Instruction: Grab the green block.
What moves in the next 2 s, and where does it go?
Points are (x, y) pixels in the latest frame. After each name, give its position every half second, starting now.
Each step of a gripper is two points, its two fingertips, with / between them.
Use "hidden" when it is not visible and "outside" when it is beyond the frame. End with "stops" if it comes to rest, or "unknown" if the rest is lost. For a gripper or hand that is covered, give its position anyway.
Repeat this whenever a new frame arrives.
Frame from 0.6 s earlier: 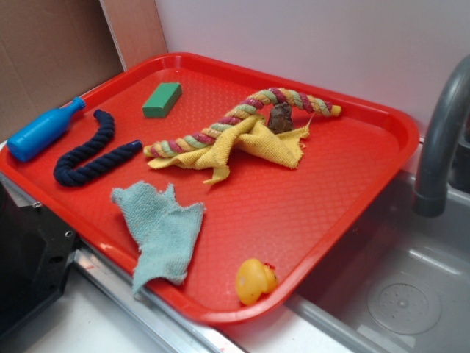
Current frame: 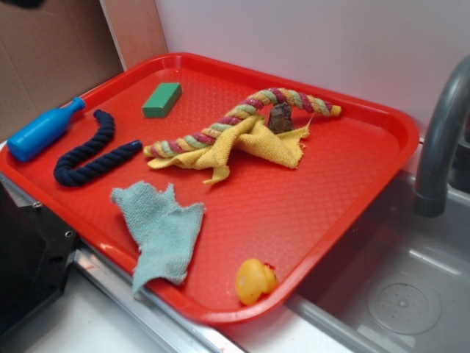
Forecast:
robot's right gripper: outside/(34, 4) (57, 46)/(98, 46) (110, 76)/(149, 82) (143, 95)/(183, 100) (142, 100)/(175, 104)

